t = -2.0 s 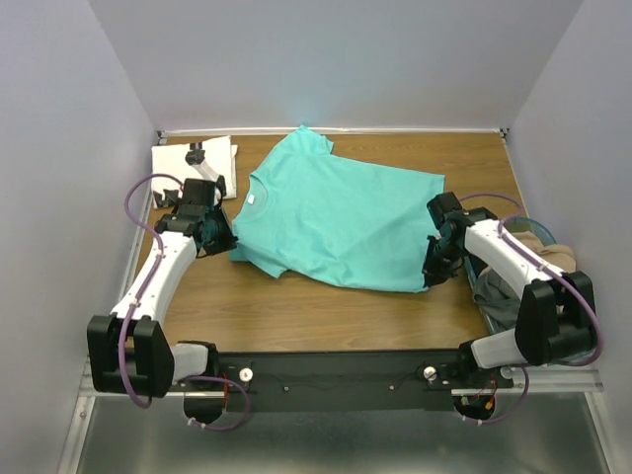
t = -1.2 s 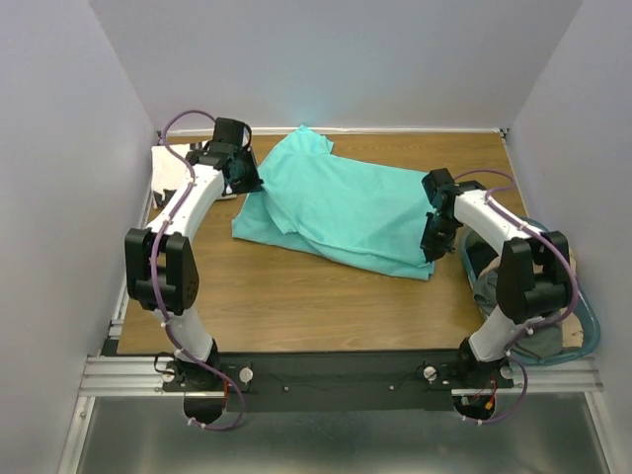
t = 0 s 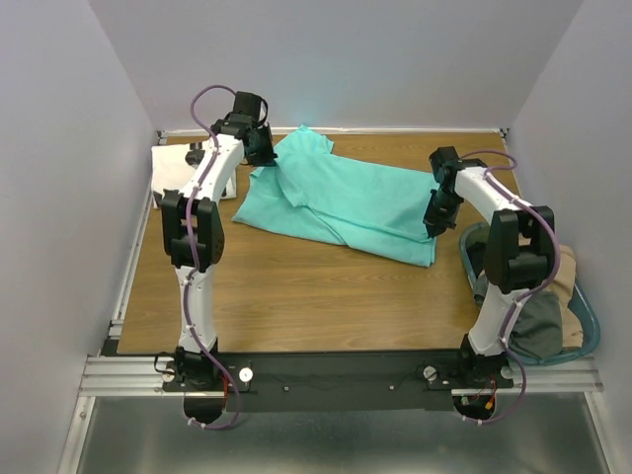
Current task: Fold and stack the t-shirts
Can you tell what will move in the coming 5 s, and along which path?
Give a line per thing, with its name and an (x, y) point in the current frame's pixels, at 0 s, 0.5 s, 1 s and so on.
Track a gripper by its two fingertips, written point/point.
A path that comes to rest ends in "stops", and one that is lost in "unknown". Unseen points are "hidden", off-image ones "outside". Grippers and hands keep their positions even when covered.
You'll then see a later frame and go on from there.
robot's left gripper: (274, 164)/(274, 164) (276, 165)/(277, 164) (261, 184)/(279, 180) (250, 224)/(267, 219) (240, 226)/(258, 220) (239, 217)/(254, 211) (246, 216)/(246, 216) (241, 216)/(241, 216) (237, 216)/(237, 216) (223, 210)/(240, 206) (279, 193)/(295, 190)
robot's right gripper: (431, 238)/(431, 238) (432, 232)/(432, 232) (417, 216)/(441, 223) (418, 247)/(438, 252) (418, 255)/(438, 260) (420, 261)/(434, 264) (426, 260)/(427, 261) (433, 258)/(433, 258) (435, 257)/(436, 257) (417, 232)/(436, 236) (402, 229)/(419, 234)

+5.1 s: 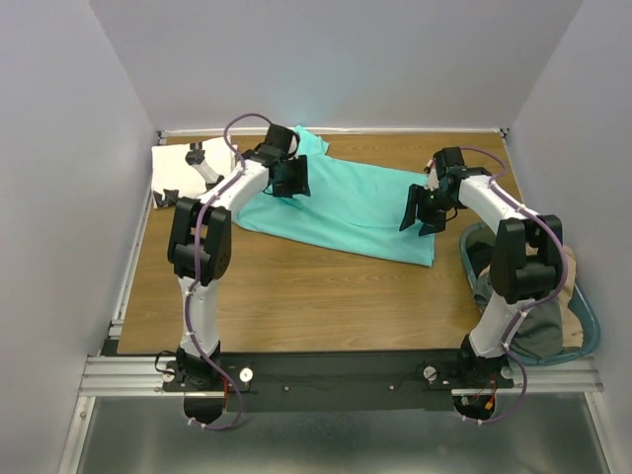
robot's left gripper: (291, 195)/(307, 193) (280, 209)/(296, 206) (285, 203)/(300, 201) (291, 201)/(306, 198) (307, 184)/(322, 183) (314, 171)/(329, 170) (276, 204)/(290, 202) (267, 214)/(282, 211) (263, 215)/(278, 212) (261, 218)/(276, 215) (257, 221)/(276, 216)
robot's right gripper: (401, 229)/(418, 234) (401, 229)/(418, 234) (400, 229)/(418, 234) (400, 231)/(418, 236) (401, 234)/(418, 240) (401, 228)/(418, 234) (411, 223)/(430, 228) (416, 228)/(432, 231) (426, 227)/(426, 227) (430, 232)/(430, 232) (424, 221)/(444, 224)

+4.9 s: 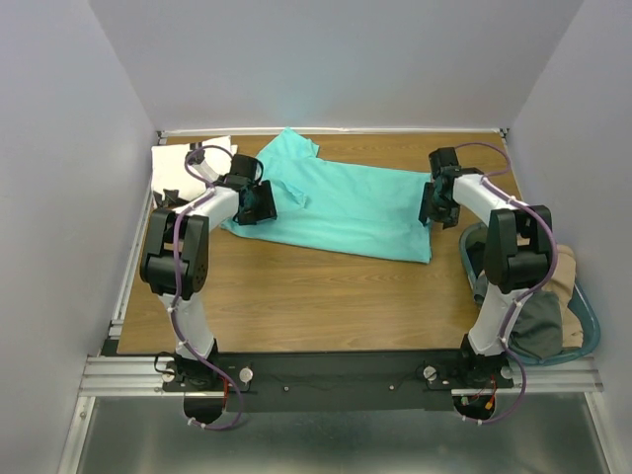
turquoise t-shirt: (327, 203) (327, 203) (327, 206) (328, 220) (331, 244) (331, 244) (329, 250) (329, 270) (332, 276) stops
robot's left gripper: (257, 222)/(275, 217) (266, 200)/(285, 196) (271, 226)/(289, 222) (270, 249)/(289, 245) (270, 274)/(289, 268) (282, 243)/(301, 240) (275, 255)/(294, 253) (266, 283)/(285, 279) (264, 276)/(284, 271) (282, 204)/(303, 201) (268, 187)/(286, 184)
robot's right gripper: (426, 224)/(443, 227) (403, 202)/(424, 205) (375, 233)/(394, 234) (381, 258)/(400, 261) (390, 282)/(410, 285) (383, 245)/(404, 247) (386, 261)/(406, 263) (389, 281)/(410, 284) (391, 281)/(413, 285) (409, 230)/(430, 235) (420, 227)/(440, 232)

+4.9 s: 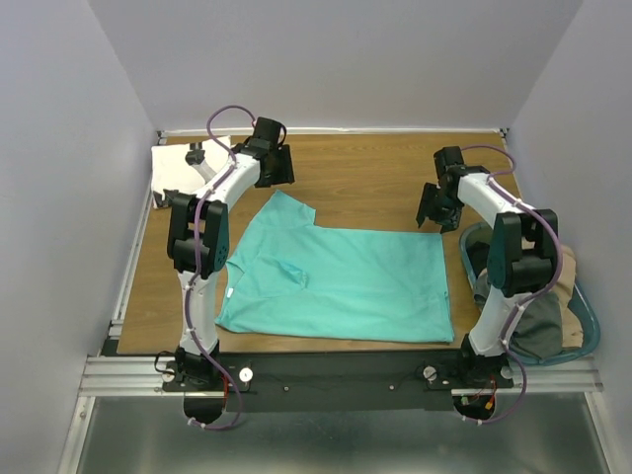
turquoise t-shirt: (332, 276) (332, 276) (332, 276) (332, 276) (332, 276) (332, 276) (332, 267) (333, 249) (335, 230) (336, 229) (337, 235)
robot's left gripper: (271, 185)/(290, 182) (270, 187)/(282, 186) (270, 194)/(279, 193) (275, 193)/(276, 193) (277, 193)/(277, 193) (278, 193)/(278, 193) (280, 184)/(280, 184) (276, 160)/(276, 160) (274, 150)/(274, 150) (270, 170)/(270, 170) (267, 199)/(267, 199)
robot's right gripper: (421, 226)/(440, 232) (420, 227)/(440, 233) (420, 230)/(440, 236) (426, 229)/(445, 236) (428, 232)/(440, 236) (435, 235)/(436, 235) (435, 229)/(435, 229) (431, 203)/(431, 203) (429, 181)/(429, 181) (431, 190)/(431, 190) (434, 202)/(434, 202)

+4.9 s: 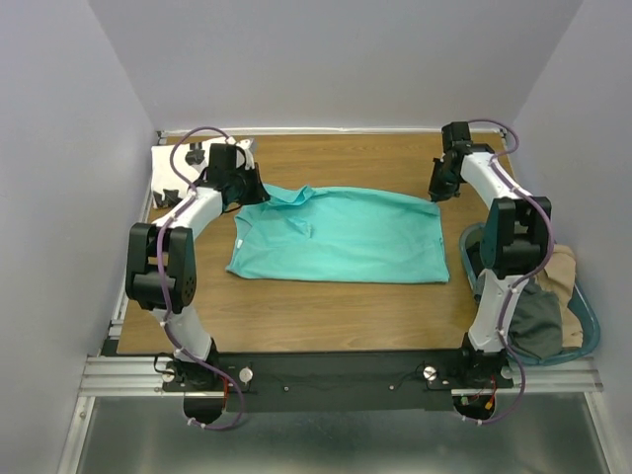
turquoise t-shirt: (337, 234) (338, 239) (338, 242) (338, 245) (338, 245) (338, 245) (338, 246) (336, 247) (336, 247) (336, 248) (342, 248)
robot's left gripper: (269, 197)/(269, 197) (261, 202)/(261, 202) (258, 218)/(258, 218) (256, 238)/(256, 238) (251, 240)/(258, 238) (258, 230)/(263, 228) (257, 242)/(262, 241) (254, 252)/(259, 250) (246, 230)/(252, 228) (272, 233)/(277, 231) (286, 215)/(291, 214)
robot's right gripper: (434, 201)/(434, 201) (436, 209)/(436, 209) (438, 220)/(438, 220) (438, 230)/(441, 231) (435, 224)/(448, 228) (429, 226)/(429, 226) (428, 248)/(428, 248) (429, 246)/(429, 246) (427, 229)/(427, 229) (431, 255)/(431, 255) (431, 264)/(431, 264)

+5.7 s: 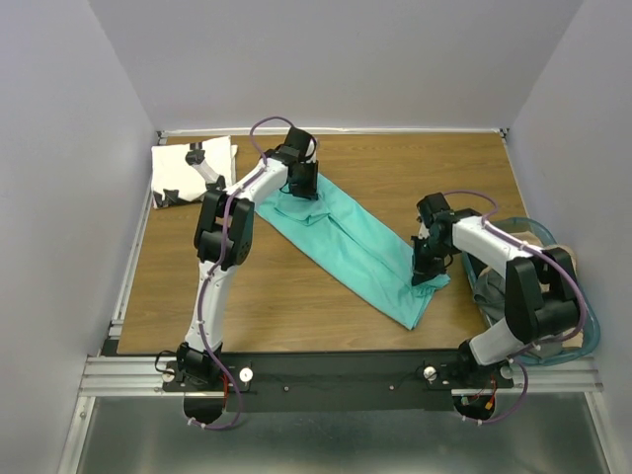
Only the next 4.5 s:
turquoise t-shirt: (353, 247) (352, 247) (351, 247) (348, 245) (346, 242) (347, 238) (347, 238) (345, 236) (342, 234) (339, 231)
robot's left gripper: (310, 198)/(315, 198) (307, 180)/(313, 180) (302, 214)/(307, 214) (307, 201)/(312, 201) (313, 193)/(318, 193) (319, 184)/(324, 184) (312, 203)/(316, 203) (314, 197)/(318, 197) (317, 190)/(321, 191) (314, 179)/(323, 179)
robot's right gripper: (414, 283)/(414, 283) (416, 257)/(416, 257) (409, 273)/(409, 273) (393, 285)/(393, 285) (379, 287)/(379, 287) (381, 275)/(381, 275) (389, 292)/(389, 292) (376, 300)/(376, 300) (359, 299)/(359, 299) (365, 291)/(365, 291)

